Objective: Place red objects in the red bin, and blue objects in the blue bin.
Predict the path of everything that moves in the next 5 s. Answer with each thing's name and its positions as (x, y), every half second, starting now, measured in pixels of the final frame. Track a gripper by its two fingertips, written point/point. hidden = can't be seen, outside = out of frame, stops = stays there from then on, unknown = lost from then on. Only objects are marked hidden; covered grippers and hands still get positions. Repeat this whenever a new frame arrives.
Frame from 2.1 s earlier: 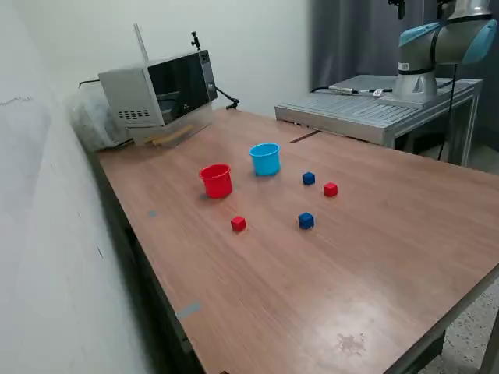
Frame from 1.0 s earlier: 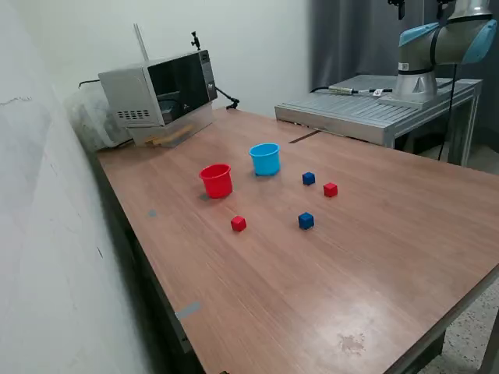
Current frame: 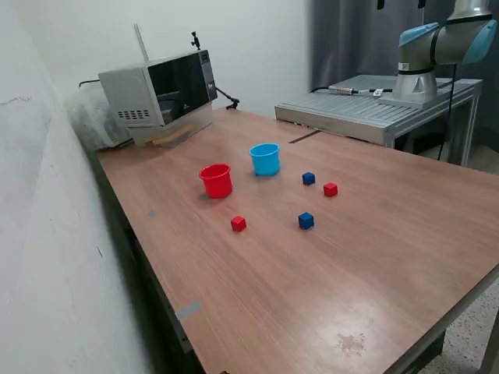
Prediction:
gripper: (381, 9)/(418, 9) (374, 26)/(414, 26) (356, 63)/(399, 66) (343, 125)/(385, 134) (315, 162)/(355, 176) (256, 173)/(283, 189) (251, 183)/(274, 199) (260, 192)/(286, 208) (253, 199)/(279, 216) (243, 198)/(266, 214) (240, 200)/(262, 216)

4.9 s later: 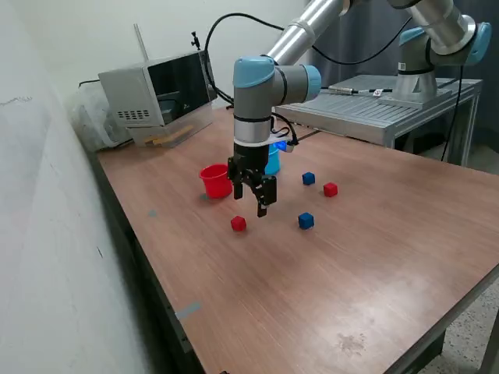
red cube: (239, 224) (239, 224) (239, 224) (239, 224) (239, 224) (239, 224) (238, 224) (237, 220) (230, 191) (222, 161) (217, 141)
gripper: (240, 198)/(262, 215) (240, 205)/(262, 222) (236, 210)/(258, 227) (233, 211)/(254, 228) (230, 211)/(251, 228) (231, 214)/(251, 231) (236, 222)/(244, 228) (240, 227)/(240, 227) (231, 193)/(231, 193) (218, 142)/(218, 142) (217, 143)/(217, 143)

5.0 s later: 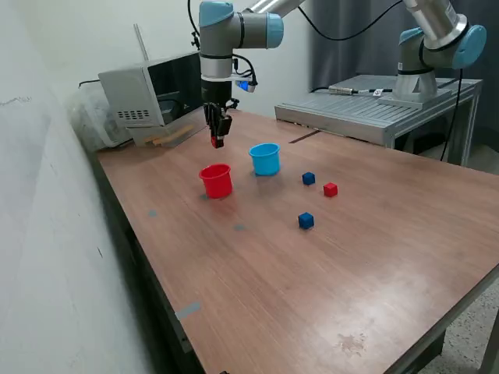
red cube: (217, 141) (216, 149) (215, 157) (213, 161) (211, 163) hidden hidden hidden hidden hidden hidden
gripper: (217, 143)/(217, 143) (217, 152)/(217, 152) (216, 161)/(216, 161) (211, 162)/(211, 162) (210, 164)/(210, 164) (211, 157)/(222, 171) (218, 128)/(235, 141) (265, 134)/(289, 145) (315, 162)/(347, 172) (336, 178)/(369, 190) (321, 185)/(350, 201)

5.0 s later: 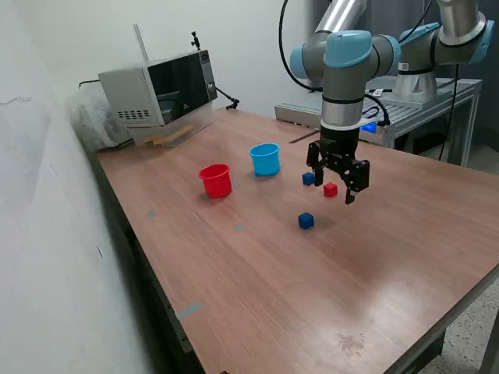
blue cube: (306, 221) (306, 221) (306, 221) (306, 221) (306, 221) (306, 221) (306, 221) (306, 221) (305, 220) (297, 204) (277, 163)
gripper: (321, 185)/(350, 201) (309, 189)/(334, 207) (311, 196)/(334, 217) (312, 204)/(333, 225) (301, 207)/(321, 229) (293, 205)/(311, 227) (295, 206)/(313, 228) (298, 207)/(317, 229) (307, 222)/(307, 222) (307, 220)/(307, 220) (286, 166)/(286, 166)

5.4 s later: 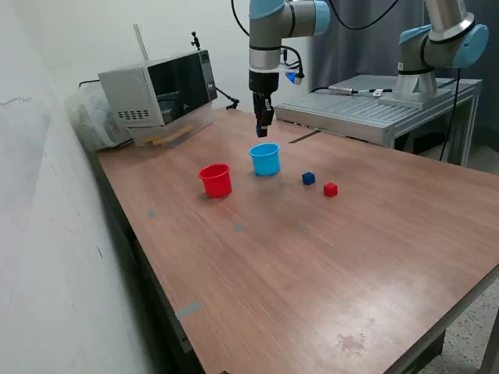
blue cube: (261, 131) (263, 124) (271, 129) (278, 135) (276, 136) (274, 136) (273, 136) (270, 135) hidden hidden hidden
gripper: (262, 132)/(262, 132) (263, 125)/(263, 125) (272, 129)/(272, 129) (279, 136)/(279, 136) (278, 138)/(278, 138) (276, 137)/(276, 137) (274, 137)/(274, 137) (270, 136)/(270, 136) (269, 135)/(269, 135) (266, 125)/(272, 139) (268, 118)/(275, 131)

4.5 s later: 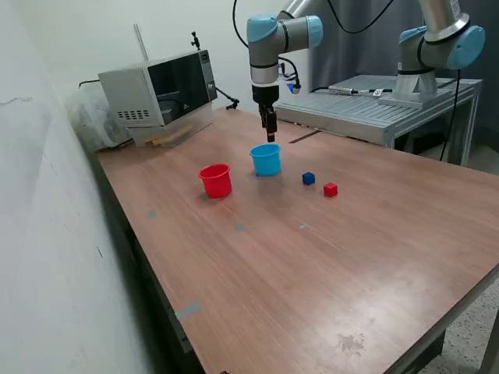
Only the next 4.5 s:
gripper: (266, 125)/(272, 139) (268, 118)/(275, 131) (297, 114)/(313, 127) (325, 132)/(347, 145) (344, 148)/(369, 160) (351, 158)/(380, 170) (350, 165)/(379, 178) (344, 169)/(372, 182) (334, 169)/(360, 182) (332, 173)/(357, 187)

